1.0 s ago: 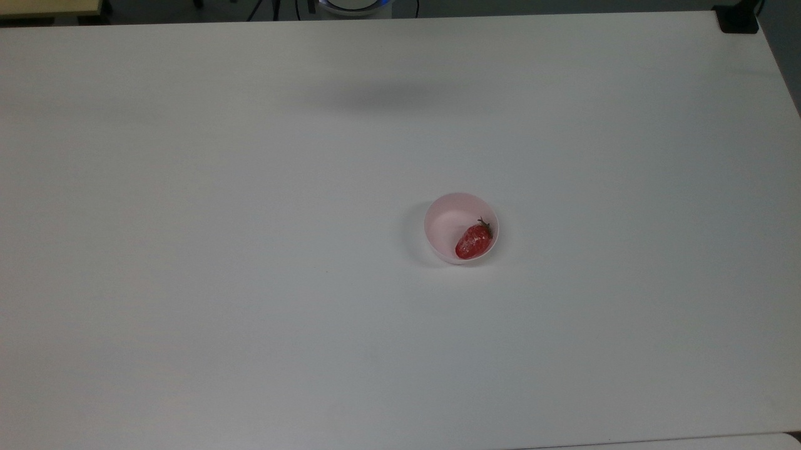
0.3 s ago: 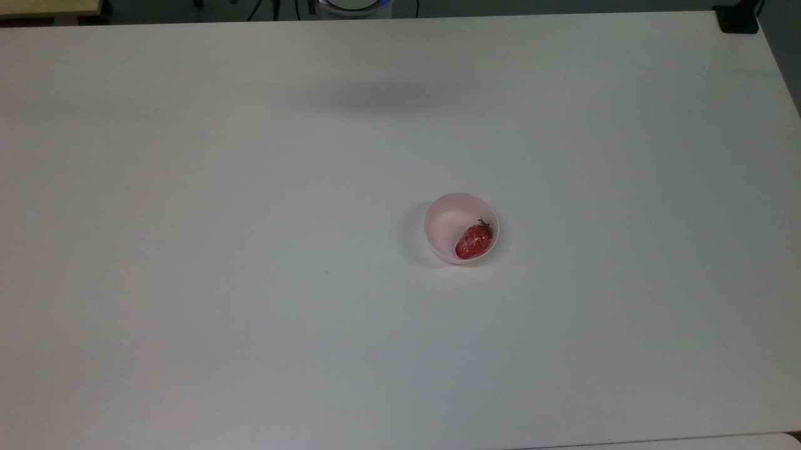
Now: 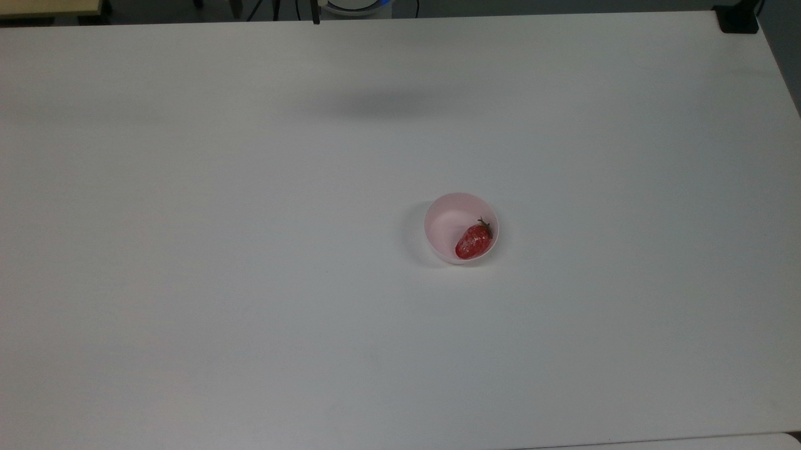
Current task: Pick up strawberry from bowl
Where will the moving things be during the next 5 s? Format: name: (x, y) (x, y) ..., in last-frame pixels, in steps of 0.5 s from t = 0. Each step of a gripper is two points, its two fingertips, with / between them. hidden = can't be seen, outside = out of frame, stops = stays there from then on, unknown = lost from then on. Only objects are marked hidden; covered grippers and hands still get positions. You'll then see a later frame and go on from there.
red strawberry: (474, 240) (474, 240) (474, 240) (474, 240) (468, 241) (463, 241) (458, 242) (438, 213) (318, 187) (229, 177) (242, 182)
gripper: (241, 15)/(313, 20) (291, 84)/(355, 81) (393, 153)/(450, 168) (431, 187)/(467, 222) (452, 214)/(477, 244) (452, 221)/(476, 251) (454, 236)/(470, 256) (451, 220)/(471, 239) (291, 183)/(319, 194) (218, 181)/(248, 184) (192, 165)/(249, 171)

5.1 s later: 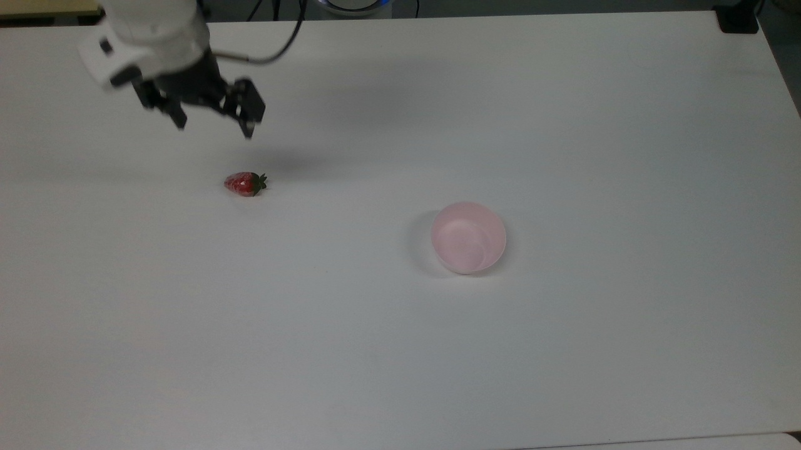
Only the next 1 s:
gripper: (187, 124)/(247, 133) outside/(286, 13) outside/(309, 5)

